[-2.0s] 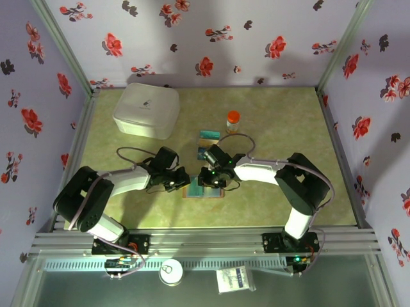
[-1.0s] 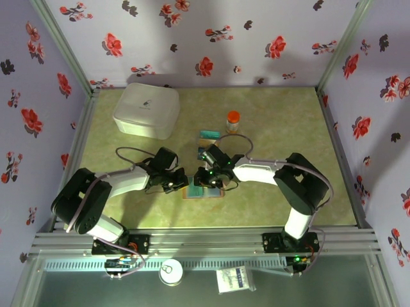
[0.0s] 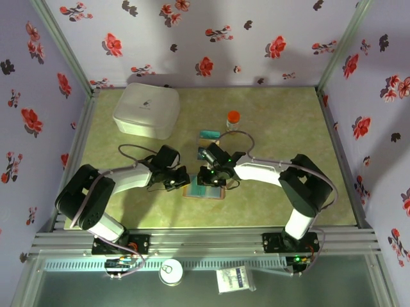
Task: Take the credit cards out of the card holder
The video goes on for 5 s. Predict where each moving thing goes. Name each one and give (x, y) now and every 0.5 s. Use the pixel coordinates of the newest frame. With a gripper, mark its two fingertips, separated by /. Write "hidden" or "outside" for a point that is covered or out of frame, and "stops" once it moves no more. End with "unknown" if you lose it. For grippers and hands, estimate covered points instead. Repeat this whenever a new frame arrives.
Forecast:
teal credit card: (198, 185) (199, 185) (199, 185) (199, 186) (199, 186) (199, 185) (200, 185) (206, 185) (209, 186) (209, 185) (217, 169)
robot's right gripper: (199, 176)/(203, 177) (202, 174)/(206, 176) (201, 174)/(205, 176) (201, 175)/(205, 177) (201, 177)/(206, 178) (201, 176)/(204, 177) (203, 176)/(204, 177) (209, 175)/(210, 176) (213, 177)/(214, 178) (212, 175)/(213, 175) (218, 162)/(218, 162)

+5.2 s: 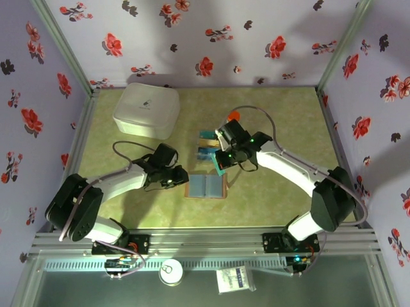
teal credit card: (220, 163) (214, 146) (211, 133) stops
robot's left gripper: (184, 179)/(187, 178) (178, 180)/(185, 177) (168, 183)/(186, 177) (163, 184)/(183, 178) (161, 184)/(181, 177) (156, 181)/(177, 175) (138, 167)/(161, 162) (114, 155)/(138, 151) (102, 148)/(125, 142) (106, 143)/(129, 138) (111, 142)/(133, 139)
robot's right gripper: (220, 154)/(220, 154) (218, 140)/(218, 140) (215, 124)/(215, 124) (212, 125)/(212, 125) (211, 127)/(212, 125) (214, 123)/(218, 117) (231, 132)/(249, 119) (269, 138)/(293, 136) (282, 139)/(305, 144) (280, 136)/(301, 142) (281, 134)/(302, 141)

